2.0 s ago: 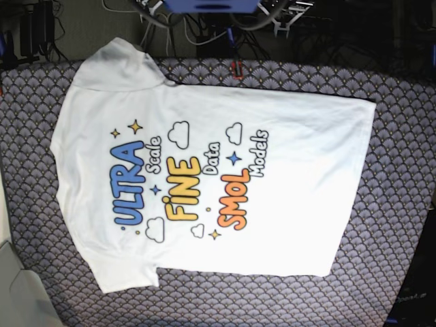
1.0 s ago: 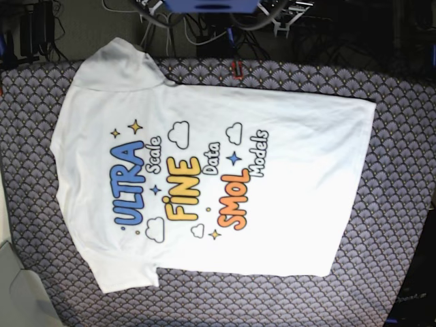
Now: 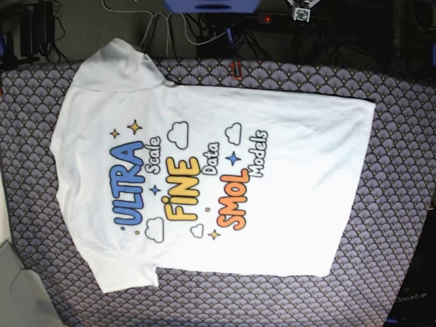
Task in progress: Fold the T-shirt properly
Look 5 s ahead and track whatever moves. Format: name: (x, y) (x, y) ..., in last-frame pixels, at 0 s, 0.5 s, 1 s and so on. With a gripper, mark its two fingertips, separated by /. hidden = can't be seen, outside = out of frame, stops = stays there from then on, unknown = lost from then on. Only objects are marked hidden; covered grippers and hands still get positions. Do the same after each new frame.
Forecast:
robot's left gripper: (287, 5)/(287, 5) (324, 23)/(324, 23) (342, 43)/(332, 42) (347, 55)/(333, 53) (341, 71)/(327, 70) (342, 86)/(327, 85) (343, 94)/(328, 93) (342, 93)/(328, 92) (343, 93)/(328, 92) (343, 94)/(329, 93) (385, 120)/(371, 122)
robot's right gripper: outside outside (67, 21)/(66, 21) (73, 46)/(71, 47) (88, 66)/(84, 68) (89, 77)/(71, 86) (89, 79)/(71, 86) (87, 77)/(69, 83) (88, 76)/(70, 81) (86, 79)/(74, 82) (83, 81)/(81, 81)

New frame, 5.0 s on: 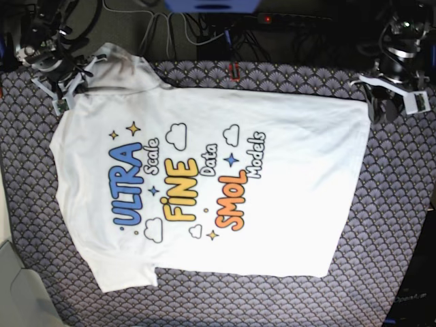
white printed T-shirt: (200, 175) (200, 175) (200, 175) (200, 175) (200, 175) (200, 175) (197, 172) (193, 171) (192, 181) (192, 198) (195, 207)
robot's left gripper: (385, 120)/(371, 122) (389, 112)/(376, 116) (374, 114)/(362, 117) (374, 110)/(362, 113) (373, 109)/(361, 112) (367, 110)/(366, 111) (366, 114)/(365, 114) (366, 120)/(365, 120) (368, 144)/(367, 145) (374, 184)/(373, 184) (368, 207)/(367, 207)
robot's right gripper: (83, 81)/(81, 81) (84, 80)/(81, 81) (83, 81)/(81, 81) (83, 81)/(81, 81) (83, 81)/(81, 81) (83, 81)/(81, 81) (65, 75)/(64, 75) (61, 83)/(59, 84) (59, 108)/(57, 109) (68, 155)/(66, 156) (75, 190)/(73, 191)

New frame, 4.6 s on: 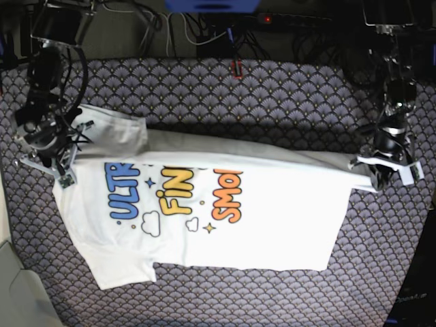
white printed T-shirt: (192, 202) (196, 208) (199, 213) stops
robot's left gripper: (375, 188)/(374, 189) (361, 213)/(360, 213) (361, 220)/(360, 220) (349, 235)/(348, 235) (350, 235)/(349, 235) (353, 223)/(345, 224) (358, 214)/(334, 218) (365, 185)/(340, 189) (356, 179)/(331, 184) (355, 167)/(331, 171) (347, 166)/(342, 167)
robot's right gripper: (68, 158)/(67, 159) (78, 194)/(77, 195) (86, 208)/(84, 209) (87, 214)/(85, 215) (84, 214)/(82, 215) (81, 206)/(80, 207) (82, 192)/(73, 199) (72, 190)/(60, 199) (67, 176)/(56, 185) (65, 173)/(54, 181) (58, 172)/(46, 180)

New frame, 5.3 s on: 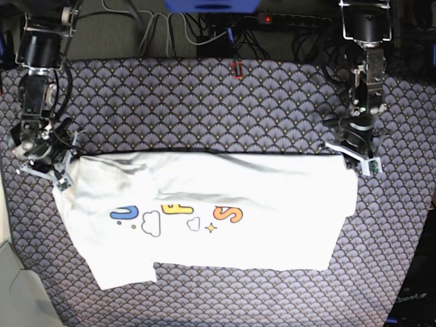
white printed T-shirt: (200, 214) (200, 214) (200, 214) (199, 213) (199, 192) (196, 174) (197, 165) (198, 160) stops
robot's left gripper: (346, 166)/(344, 167) (346, 166)/(344, 167) (346, 166)/(344, 166) (346, 165)/(344, 165) (358, 151)/(356, 151) (363, 134)/(361, 134) (363, 118)/(361, 119) (382, 113)/(360, 116) (413, 151)/(383, 157) (375, 216)/(345, 222) (356, 229)/(327, 233)
robot's right gripper: (69, 158)/(58, 165) (69, 165)/(57, 172) (73, 167)/(62, 174) (66, 158)/(64, 159) (60, 139)/(58, 140) (50, 115)/(48, 116) (52, 104)/(50, 105) (45, 96)/(31, 103) (19, 120)/(3, 126) (61, 191)/(47, 197) (75, 212)/(61, 217)

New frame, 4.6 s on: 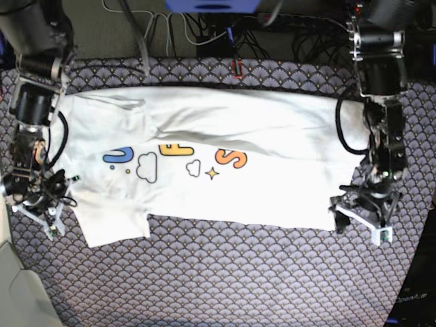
white printed T-shirt: (198, 159) (198, 159) (198, 159) (198, 159) (198, 159) (198, 159) (198, 154) (199, 148) (201, 137) (203, 128) (204, 124)
robot's left gripper: (368, 224)/(339, 229) (358, 229)/(328, 233) (358, 224)/(329, 228) (353, 223)/(325, 229) (338, 220)/(310, 224) (326, 221)/(324, 221) (325, 218)/(324, 218) (343, 208)/(341, 209) (351, 184)/(349, 184) (362, 159)/(361, 160) (365, 152)/(363, 152)
robot's right gripper: (67, 197)/(53, 203) (73, 212)/(59, 217) (76, 189)/(62, 194) (73, 191)/(72, 191) (74, 189)/(72, 190) (74, 190)/(72, 191) (60, 191)/(58, 192) (53, 179)/(51, 179) (42, 155)/(40, 156) (50, 125)/(48, 126) (52, 114)/(50, 115)

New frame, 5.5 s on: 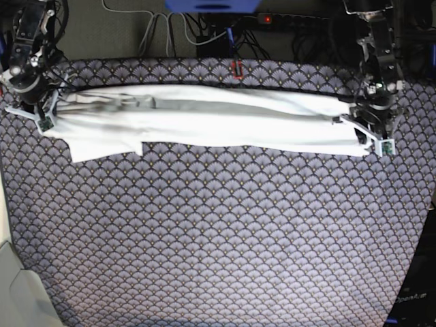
robot's left gripper: (367, 141)/(361, 142) (373, 133)/(357, 136) stops
robot's right gripper: (52, 113)/(50, 114) (48, 121)/(34, 128) (44, 114)/(30, 122) (58, 100)/(44, 109) (54, 128)/(40, 136) (76, 158)/(63, 166) (86, 154)/(73, 161) (82, 158)/(81, 158) (74, 159)/(73, 160) (80, 161)/(65, 170) (82, 159)/(69, 166)

